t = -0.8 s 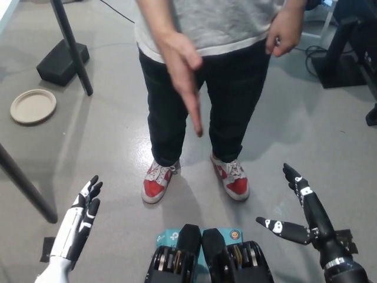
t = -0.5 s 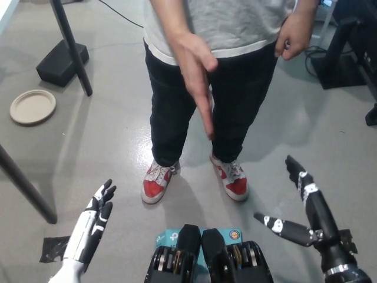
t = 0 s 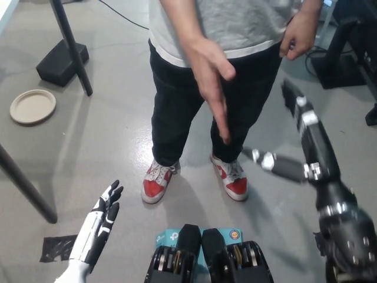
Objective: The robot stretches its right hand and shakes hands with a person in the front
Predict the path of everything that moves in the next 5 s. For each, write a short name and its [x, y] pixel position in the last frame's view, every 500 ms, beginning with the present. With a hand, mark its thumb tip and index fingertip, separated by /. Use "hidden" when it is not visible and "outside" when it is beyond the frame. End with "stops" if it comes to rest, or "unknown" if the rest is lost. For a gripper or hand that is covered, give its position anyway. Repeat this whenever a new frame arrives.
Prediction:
right robot hand: [243, 150]/[285, 80] [210, 123]/[245, 58] [191, 95]/[216, 39] [203, 61]/[222, 24] [207, 35]/[239, 2] [207, 68]/[224, 33] [203, 71]/[213, 31] [203, 45]/[239, 9] [207, 38]/[240, 0] [216, 58]/[230, 18] [221, 84]/[234, 23]
human hand on the left: [232, 75]/[227, 143] [253, 77]/[238, 128] [267, 76]/[249, 111] [270, 66]/[264, 82] [290, 55]/[280, 61] [273, 77]/[269, 89] [263, 72]/[261, 87] [285, 59]/[277, 67] [289, 47]/[283, 56] [277, 52]/[279, 66] [255, 37]/[266, 84]
human hand on the right: [282, 56]/[290, 54] [284, 55]/[292, 53] [286, 53]/[293, 52] [285, 52]/[293, 51] [283, 49]/[292, 49] [282, 51]/[290, 51] [283, 48]/[292, 47] [287, 44]/[295, 44] [283, 46]/[292, 47] stops

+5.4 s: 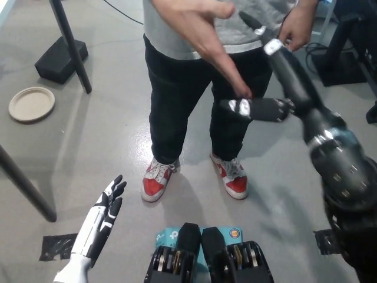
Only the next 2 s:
right robot hand: [221, 104]/[240, 13] [285, 167]/[311, 97] [290, 226]/[314, 170] [285, 224]/[311, 168] [285, 223]/[310, 166]
human hand on the left: [233, 10]/[250, 97] [170, 56]/[168, 97] [116, 47]/[111, 74] outside outside
human hand on the right: [280, 46]/[290, 47] [273, 56]/[282, 55] [260, 54]/[268, 53] [233, 40]/[242, 42] [213, 36]/[222, 38]

